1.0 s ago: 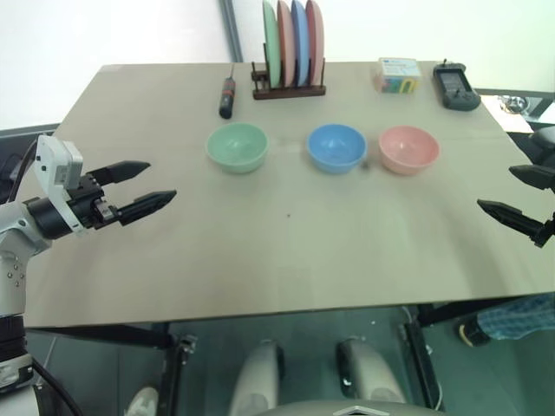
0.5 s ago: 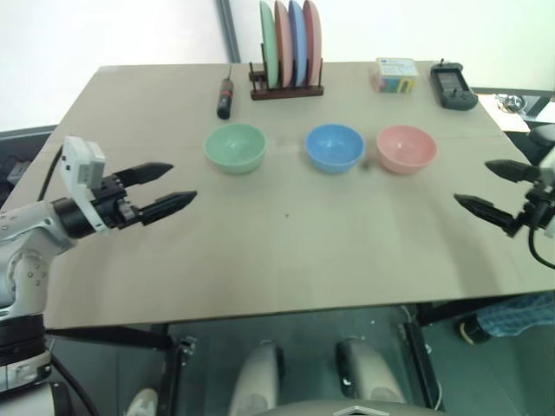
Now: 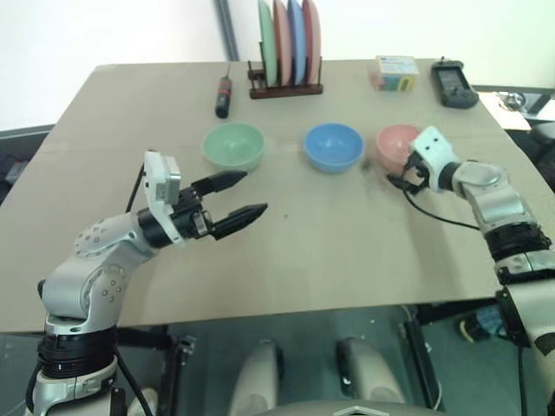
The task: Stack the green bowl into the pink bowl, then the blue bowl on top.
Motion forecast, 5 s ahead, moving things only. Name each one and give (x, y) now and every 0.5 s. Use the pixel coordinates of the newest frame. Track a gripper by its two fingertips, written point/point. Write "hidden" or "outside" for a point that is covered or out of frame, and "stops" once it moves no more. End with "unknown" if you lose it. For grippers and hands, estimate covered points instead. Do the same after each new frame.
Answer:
pink bowl: (408, 149) (419, 148) (343, 211) (339, 208) (343, 209) (343, 209) (343, 209) (344, 212) stops
green bowl: (236, 147) (236, 147) (236, 147) (236, 147) (242, 146) (240, 139) (330, 159) (345, 209) (350, 205) stops
blue bowl: (335, 148) (335, 148) (335, 148) (340, 147) (340, 147) (340, 147) (340, 147) (340, 147) (348, 148) (348, 148) (344, 135)
left gripper: (248, 172)/(268, 205) (240, 177)/(262, 210) (227, 166)/(254, 192) (211, 165)/(242, 190) (234, 146)/(247, 172) (236, 137)/(242, 156) (330, 188)/(332, 198) (356, 181)/(349, 229) (292, 130)/(299, 164) (325, 138)/(320, 163) (333, 134)/(330, 156)
right gripper: (405, 160)/(386, 176) (401, 162)/(395, 171) (344, 230)/(333, 243) (342, 208)/(327, 245) (358, 178)/(336, 218) (376, 178)/(349, 217) (447, 198)/(413, 229) (454, 198)/(416, 228) (431, 176)/(396, 211) (460, 183)/(417, 215) (472, 186)/(426, 216)

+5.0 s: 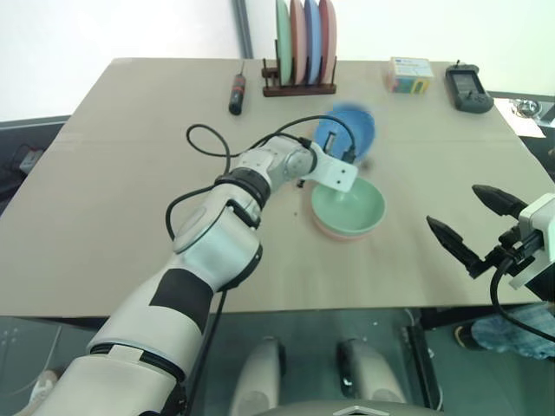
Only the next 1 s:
blue bowl: (344, 135) (357, 135) (354, 191)
left gripper: (333, 134)/(330, 156) (336, 163)/(338, 169) (335, 194)/(327, 208)
right gripper: (472, 186)/(426, 216) (477, 188)/(431, 221) (515, 231)/(468, 271)

